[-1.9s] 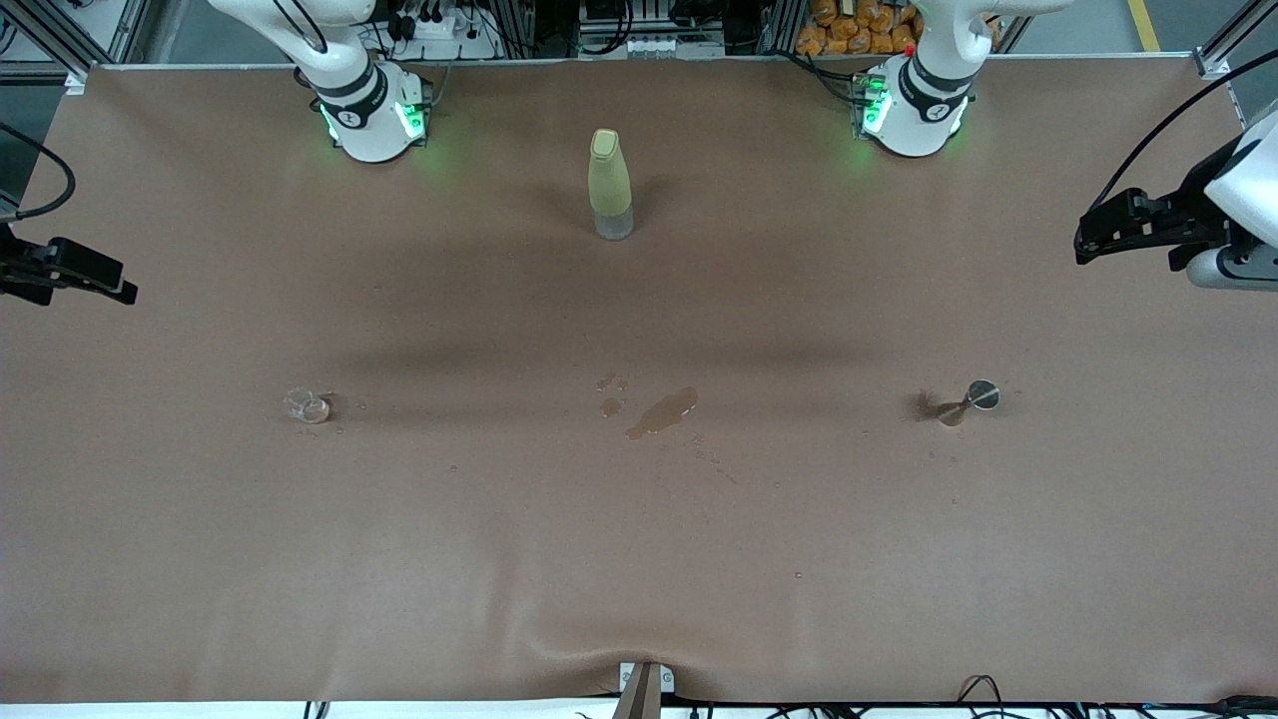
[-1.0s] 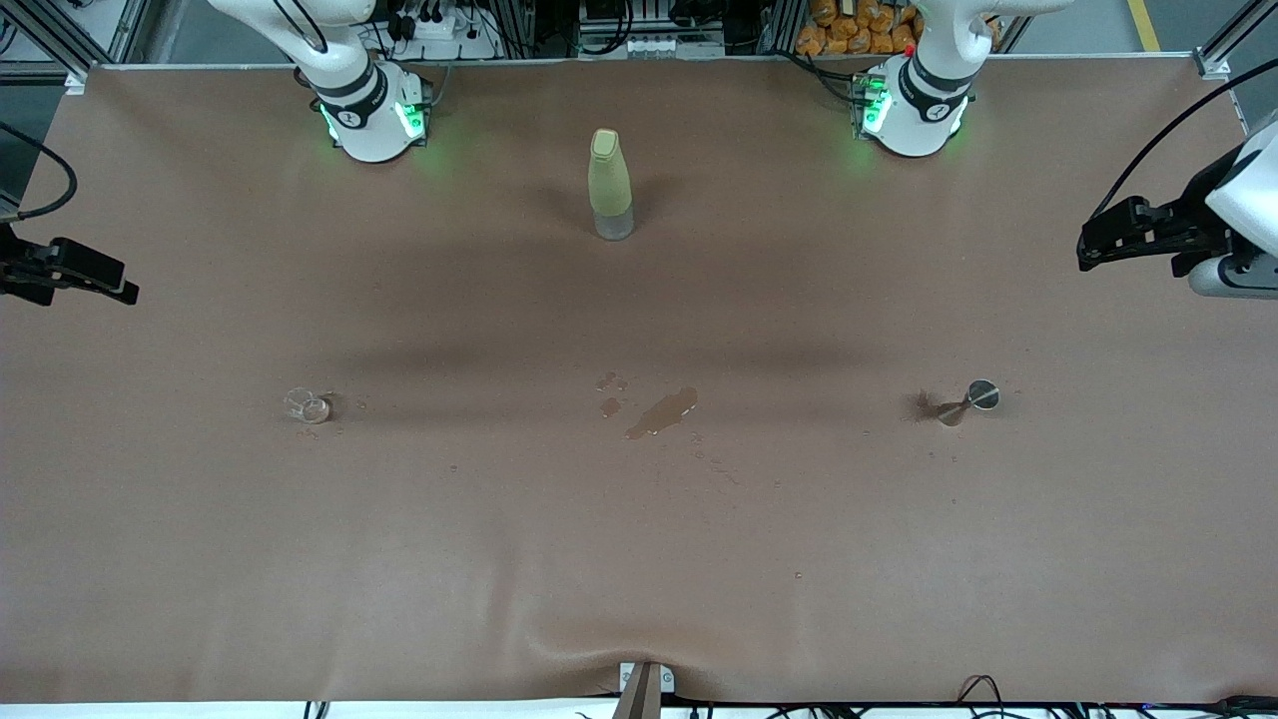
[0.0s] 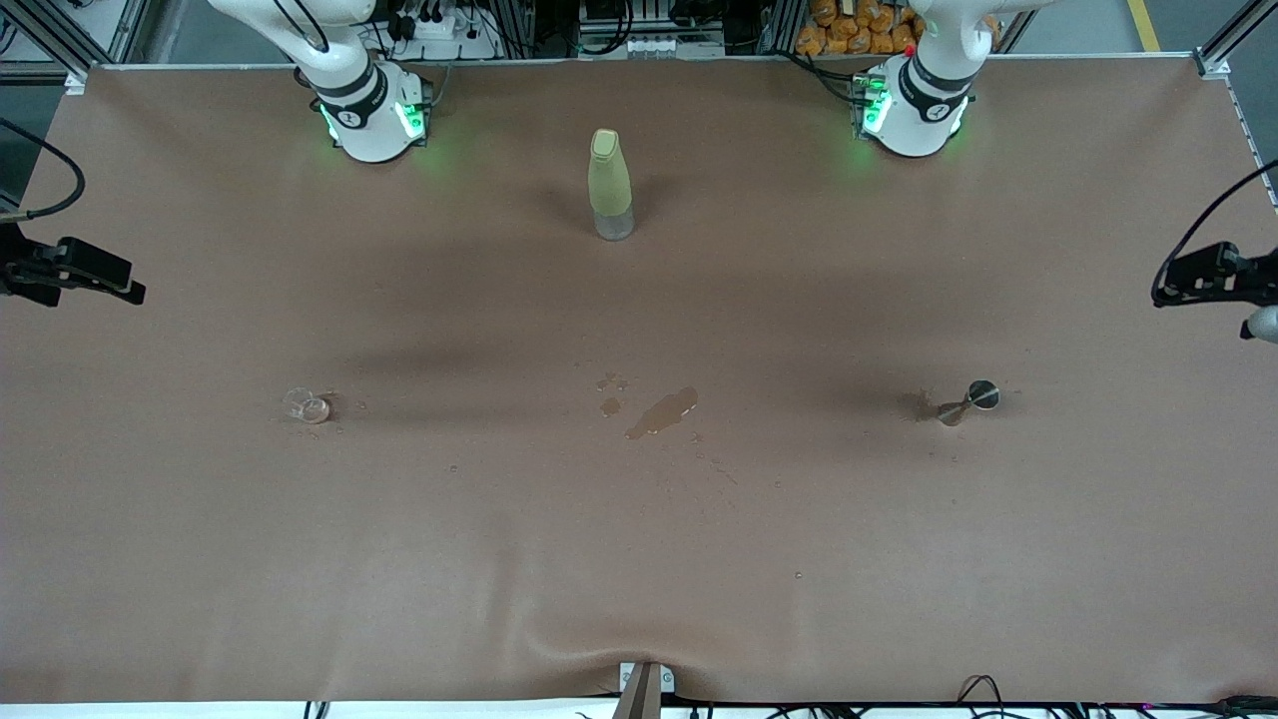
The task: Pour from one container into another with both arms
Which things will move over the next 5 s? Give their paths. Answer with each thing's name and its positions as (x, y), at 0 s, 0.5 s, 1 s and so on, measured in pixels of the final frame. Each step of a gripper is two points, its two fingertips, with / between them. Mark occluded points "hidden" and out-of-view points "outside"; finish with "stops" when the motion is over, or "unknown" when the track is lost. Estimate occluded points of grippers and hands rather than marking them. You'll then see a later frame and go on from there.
robot's left gripper: (1160, 303)/(1239, 331) (1184, 339)/(1245, 377) (1160, 365)/(1193, 414) (1117, 380)/(1140, 435) (1064, 387)/(1077, 442) (1022, 382)/(1029, 438) (992, 384)/(998, 438) (980, 385)/(985, 439) (968, 386)/(974, 440) stops
robot's right gripper: (62, 299)/(141, 297) (53, 299)/(132, 297) outside/(82, 277) outside/(33, 252) outside/(1, 251) (13, 335)/(39, 265) (84, 365)/(99, 301) (152, 396)/(164, 338) (204, 417)/(219, 364) (230, 431)/(249, 381) (250, 432)/(271, 383)

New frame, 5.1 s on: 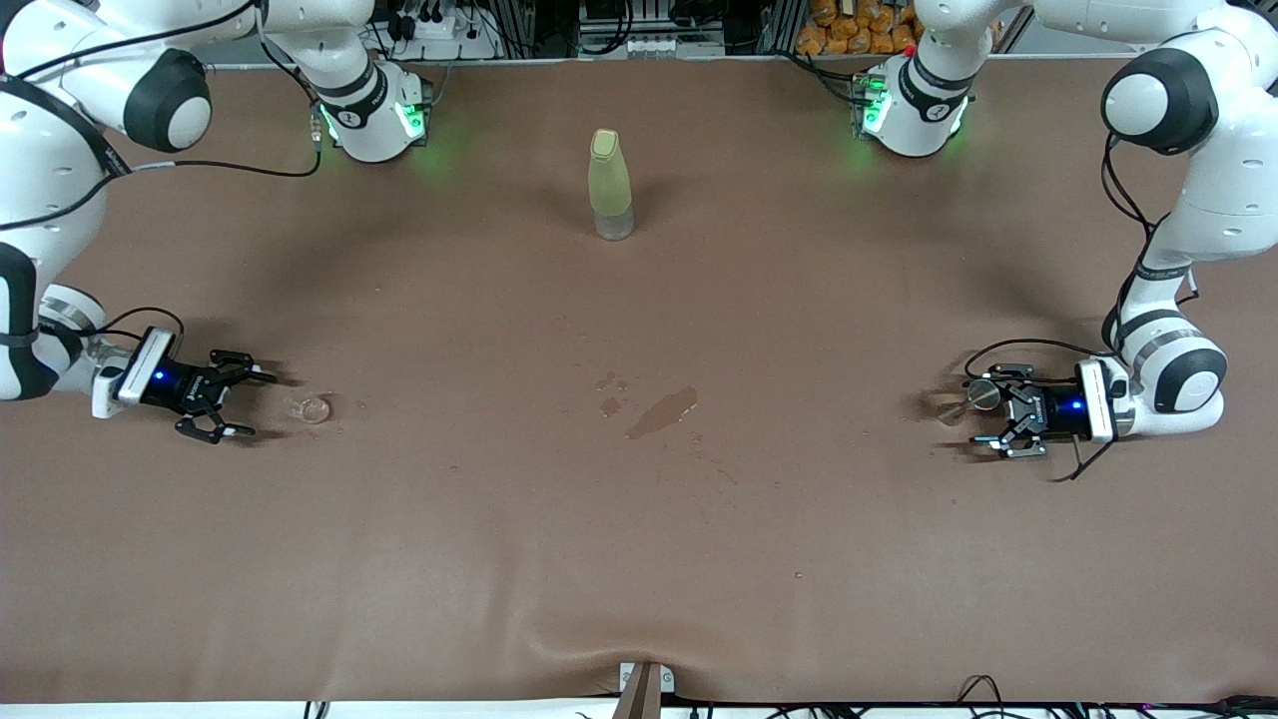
small clear glass: (307, 407) (307, 407) (307, 407) (307, 407) (307, 407) (308, 408) (311, 409) (324, 409) (338, 409) (340, 404) (345, 376)
metal jigger: (968, 403) (969, 404) (971, 411) (972, 418) (948, 435) (883, 452) (809, 468) (736, 461) (626, 430) (597, 409) (591, 401)
robot's left gripper: (966, 387)/(973, 439) (963, 393)/(968, 433) (960, 404)/(962, 421) (963, 410)/(965, 423) (940, 434)/(942, 447) (870, 451)/(873, 464) (803, 474)/(807, 488) (724, 459)/(726, 472) (615, 427)/(617, 439) (592, 414)/(594, 426) (584, 405)/(586, 416)
robot's right gripper: (253, 432)/(274, 383) (264, 429)/(283, 381) (277, 429)/(297, 382) (293, 433)/(311, 386) (311, 436)/(328, 389) (322, 435)/(336, 395) (335, 422)/(339, 411) (354, 420)/(356, 410) (370, 418)/(372, 408) (376, 410)/(376, 399) (383, 379)/(383, 368)

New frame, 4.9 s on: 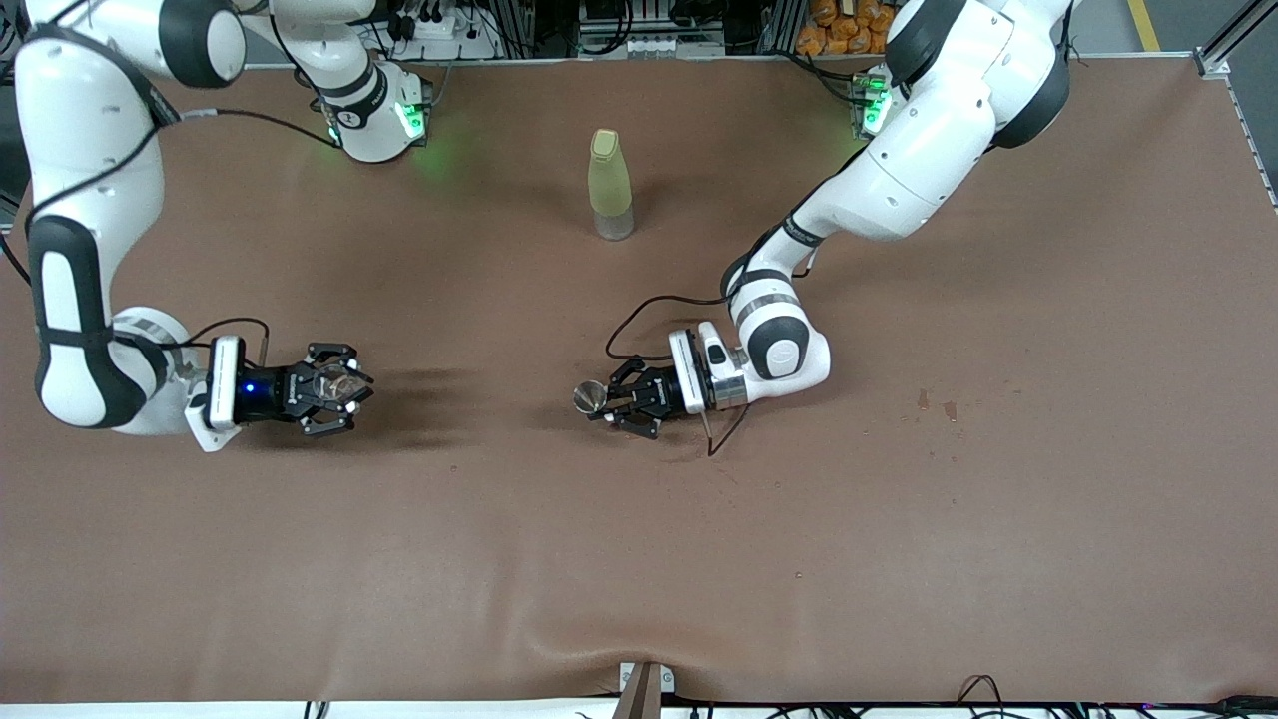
small clear glass: (343, 387) (350, 345) (368, 329) (416, 323) (457, 320) (478, 315) (511, 310) (537, 309) (547, 315) (554, 321) (559, 319)
metal jigger: (591, 401) (591, 401) (591, 401) (591, 401) (589, 401) (568, 379) stops
robot's left gripper: (585, 406)/(587, 418) (585, 405)/(587, 417) (585, 406)/(588, 417) (585, 406)/(588, 418) (585, 405)/(587, 417) (564, 384)/(566, 396) stops
robot's right gripper: (381, 390)/(381, 378) (392, 350)/(393, 338) (415, 338)/(416, 325) (464, 332)/(465, 320) (505, 330)/(506, 318) (519, 324)/(519, 312) (552, 318)/(552, 306) (584, 318)/(586, 306) (589, 325)/(590, 313) (594, 332)/(596, 321) (600, 329)/(602, 318)

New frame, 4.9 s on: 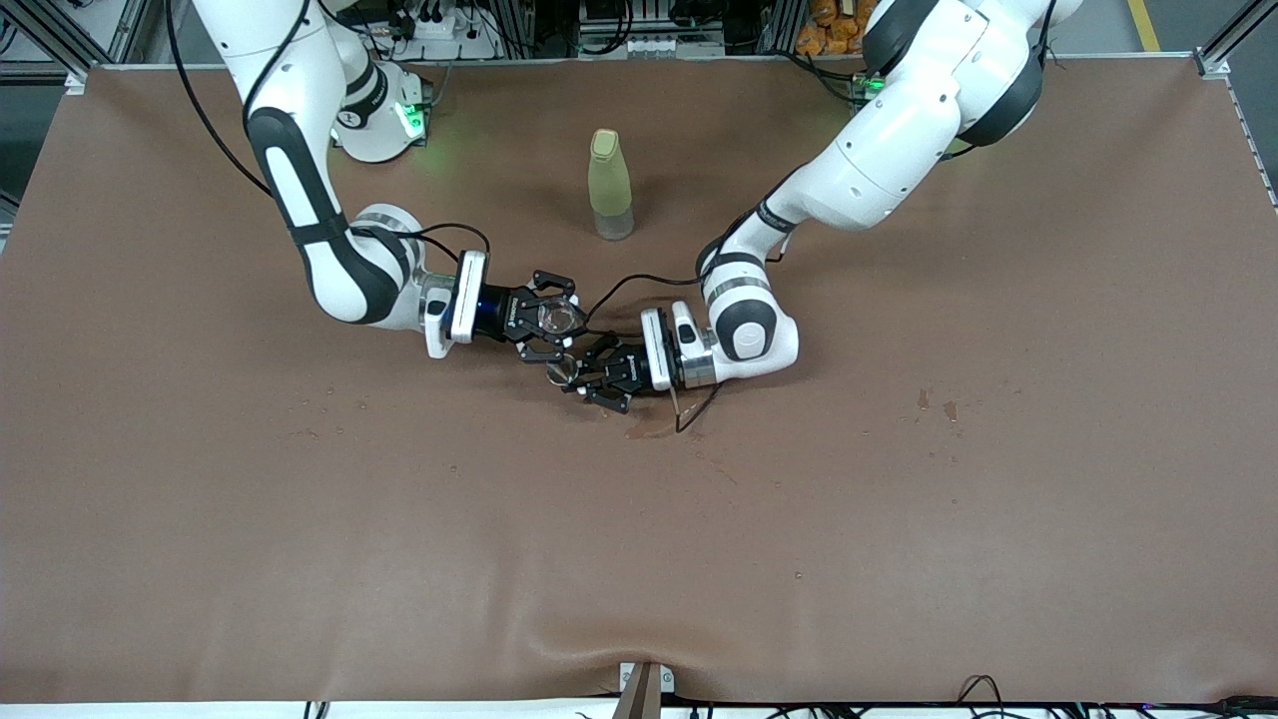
robot's left gripper: (558, 378)/(560, 389) (559, 379)/(561, 391) (560, 380)/(562, 391) (564, 384)/(565, 396) (567, 384)/(569, 396) (569, 377)/(571, 389) (568, 371)/(569, 382) (568, 370)/(569, 381) (569, 366)/(570, 377) (572, 362)/(574, 374) (575, 357)/(577, 368)
robot's right gripper: (600, 329)/(601, 318) (603, 326)/(604, 315) (606, 319)/(607, 308) (610, 307)/(611, 296) stops

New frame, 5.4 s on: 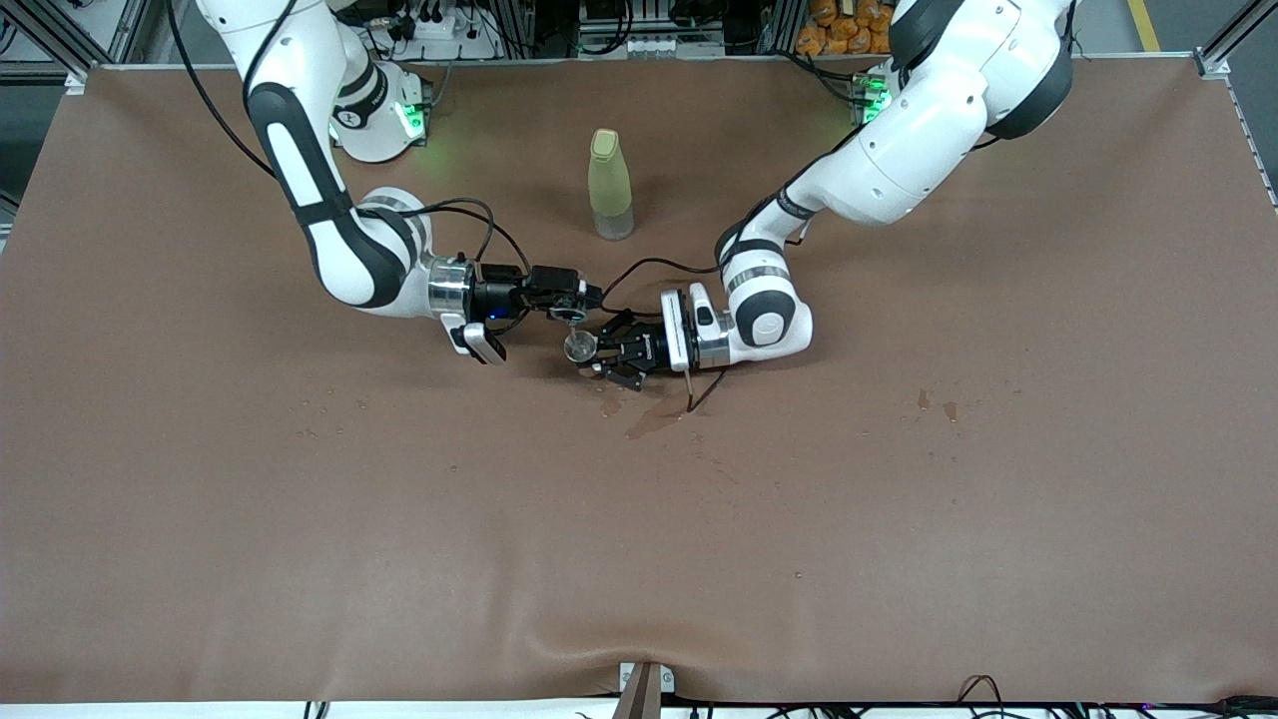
small clear glass: (569, 298) (571, 295) (573, 292) (571, 297) (539, 292) (422, 295) (305, 297) (255, 309) (277, 326) (302, 341) (328, 356)
metal jigger: (581, 354) (581, 351) (579, 350) (579, 349) (582, 351) (630, 382) (677, 412) (788, 420) (923, 389) (944, 384) (950, 382)
robot's left gripper: (574, 353)/(575, 365) (574, 353)/(575, 365) (570, 350)/(571, 362) (570, 351)/(572, 362) (569, 349)/(570, 361) (605, 388)/(608, 400) (657, 416)/(661, 429) (777, 423)/(781, 436) (917, 386)/(919, 398) (939, 374)/(941, 386) (940, 376)/(942, 388)
robot's right gripper: (615, 298)/(615, 294) (616, 296)/(615, 293) (618, 292)/(616, 290) (619, 290)/(618, 286) (587, 283)/(586, 273) (449, 286)/(445, 273) (349, 296)/(347, 283) (299, 314)/(299, 303) (313, 328)/(313, 318) (342, 337)/(340, 328) (366, 356)/(365, 347)

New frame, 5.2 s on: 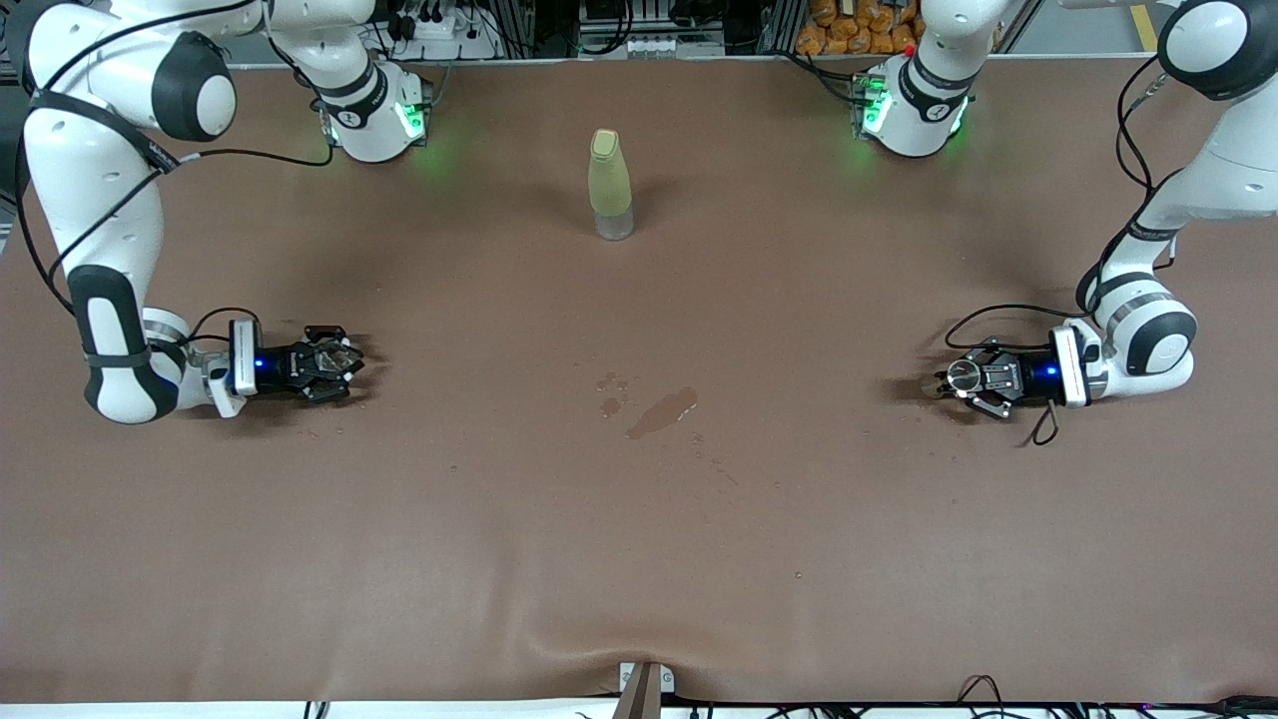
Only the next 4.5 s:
robot's left gripper: (939, 377)/(940, 389) (939, 377)/(941, 389) (940, 377)/(942, 389) (937, 370)/(940, 393) (949, 374)/(954, 401) (979, 374)/(984, 402) (1033, 385)/(1038, 416) (1093, 375)/(1103, 433) (1152, 372)/(1170, 416) (1167, 355)/(1209, 382)
robot's right gripper: (371, 363)/(370, 354) (374, 374)/(374, 365) (374, 378)/(373, 361) (361, 395)/(361, 346) (325, 390)/(323, 340) (256, 386)/(255, 333) (161, 350)/(171, 296) (89, 291)/(123, 243) (84, 258)/(142, 225) (106, 242)/(178, 222)

